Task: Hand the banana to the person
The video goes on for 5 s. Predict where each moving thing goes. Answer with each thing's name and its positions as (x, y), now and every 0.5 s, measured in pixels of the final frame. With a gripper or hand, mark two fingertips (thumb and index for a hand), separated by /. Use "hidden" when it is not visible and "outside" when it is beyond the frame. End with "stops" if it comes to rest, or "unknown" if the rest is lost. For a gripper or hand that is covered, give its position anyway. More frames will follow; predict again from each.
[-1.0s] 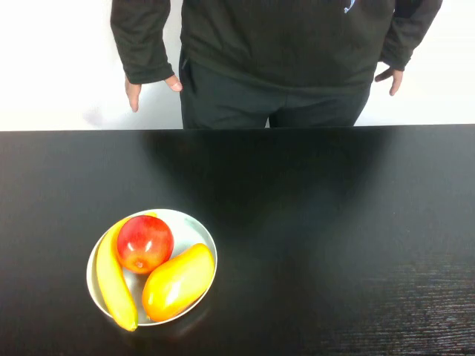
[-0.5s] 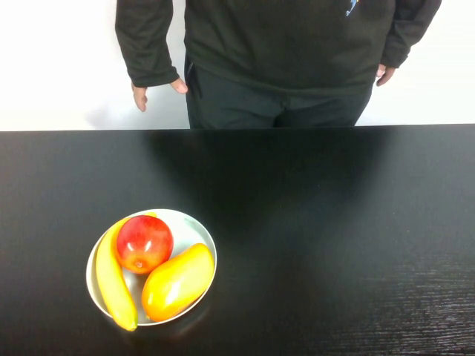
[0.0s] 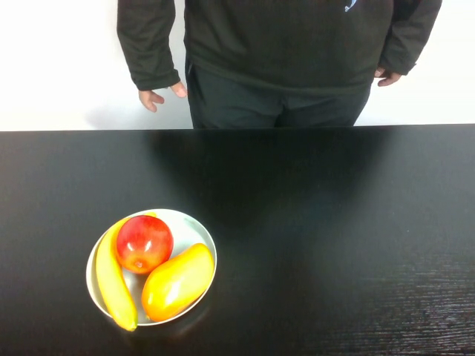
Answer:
yellow banana: (114, 271) (114, 271) (114, 271) (114, 271) (114, 271) (114, 271) (114, 271) (114, 271) (114, 270) (108, 259) (100, 245)
red apple: (145, 244) (145, 244) (145, 244) (145, 244) (145, 244) (145, 244) (145, 244) (147, 243) (162, 235) (173, 236) (182, 240)
human hand on the left: (183, 96)/(154, 111) (179, 98)/(162, 106) (167, 102)/(168, 104) (147, 97)/(159, 102) (157, 97)/(155, 102) (160, 99)/(154, 102) (171, 97)/(161, 103) (169, 94)/(161, 100) (179, 97)/(171, 104) (174, 99)/(172, 109) (163, 101)/(170, 114)
human hand on the right: (376, 76)/(379, 85) (373, 79)/(371, 86) (372, 77)/(372, 86) (366, 82)/(361, 89) (362, 78)/(358, 83) (365, 77)/(361, 82) (365, 78)/(361, 82) (369, 77)/(374, 93) (373, 75)/(376, 90) stops
robot's left gripper: outside outside outside outside (67, 242)/(67, 242) (77, 270)/(103, 272) (87, 276)/(122, 278) (95, 275)/(128, 277) (97, 264)/(130, 266) (102, 278)/(131, 280) (109, 273)/(127, 274)

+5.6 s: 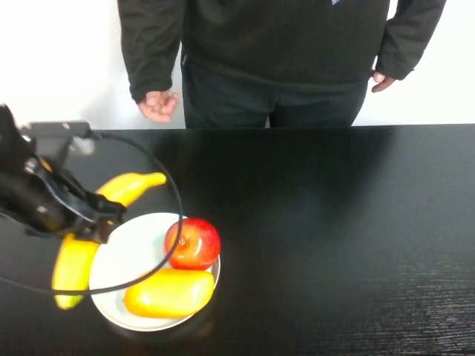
yellow banana: (91, 229) (36, 156) (74, 97) (210, 86) (211, 129) (203, 146) (190, 162) (189, 160) stops
red apple: (192, 244) (192, 244) (192, 244) (192, 244) (192, 244) (189, 245) (177, 250) (184, 249) (191, 248) stops
yellow-orange mango: (169, 293) (169, 293) (169, 293) (169, 293) (169, 293) (167, 295) (158, 303) stops
human hand on the left: (151, 103)/(168, 120) (175, 168)/(246, 211) (155, 154)/(217, 199) (154, 149)/(211, 191) (164, 131)/(221, 178) (172, 116)/(217, 158) (197, 124)/(216, 143) (199, 119)/(215, 137) (201, 113)/(214, 130) (204, 114)/(216, 129) (204, 112)/(217, 127)
human hand on the right: (376, 80)/(373, 91) (384, 55)/(392, 71) (383, 57)/(390, 74) (379, 60)/(385, 76) stops
robot's left gripper: (82, 232)/(103, 234) (16, 161)/(43, 165) (26, 70)/(52, 79) (192, 86)/(209, 100) (203, 118)/(216, 134) (200, 105)/(222, 133) (199, 93)/(205, 100) (122, 36)/(122, 36) (11, 221)/(11, 221) (20, 313)/(20, 313) (2, 270)/(2, 270)

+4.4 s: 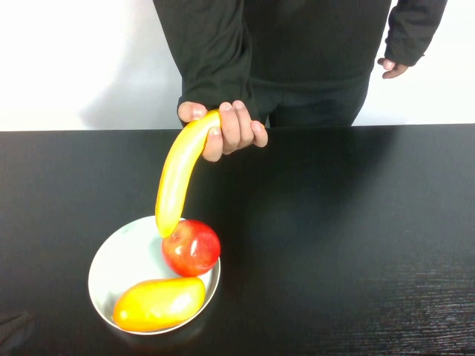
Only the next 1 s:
robot's left gripper: (20, 318)/(20, 318) (26, 267)/(27, 267) outside

